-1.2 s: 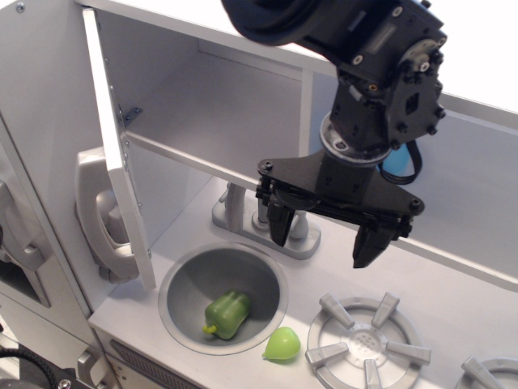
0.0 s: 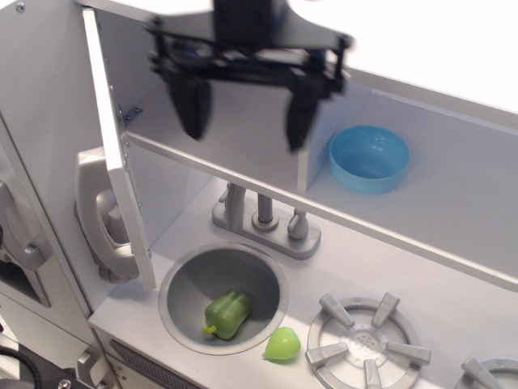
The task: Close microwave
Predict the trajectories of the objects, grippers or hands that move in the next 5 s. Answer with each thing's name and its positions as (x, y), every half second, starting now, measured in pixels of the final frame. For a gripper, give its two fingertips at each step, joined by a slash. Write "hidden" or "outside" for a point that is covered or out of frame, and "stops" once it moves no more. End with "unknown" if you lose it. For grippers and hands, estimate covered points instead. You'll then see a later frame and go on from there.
white microwave door: (114, 151) (115, 151) (116, 151) (124, 148) (155, 135) (180, 125) (180, 125) (180, 124) (187, 119) (198, 108) (200, 106)
black robot gripper: (195, 138)/(295, 150) (159, 131)/(253, 141) (122, 125)/(210, 133) (107, 118)/(190, 122) (175, 107)/(262, 104) (220, 109)/(309, 101) (174, 157)/(257, 160) (141, 193)/(218, 204) (167, 170)/(244, 176) (205, 138)/(280, 138) (179, 156)/(254, 161)

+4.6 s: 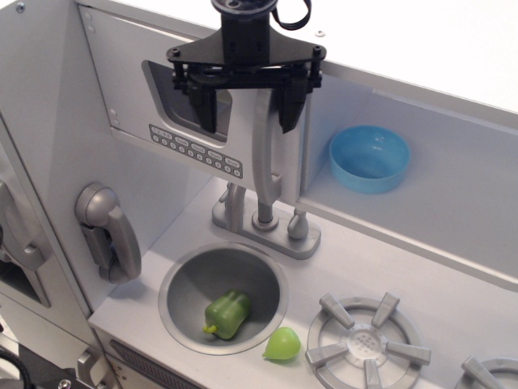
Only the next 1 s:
black robot gripper: (211, 132)/(286, 132) (171, 162)/(246, 169) (131, 192)/(207, 205)

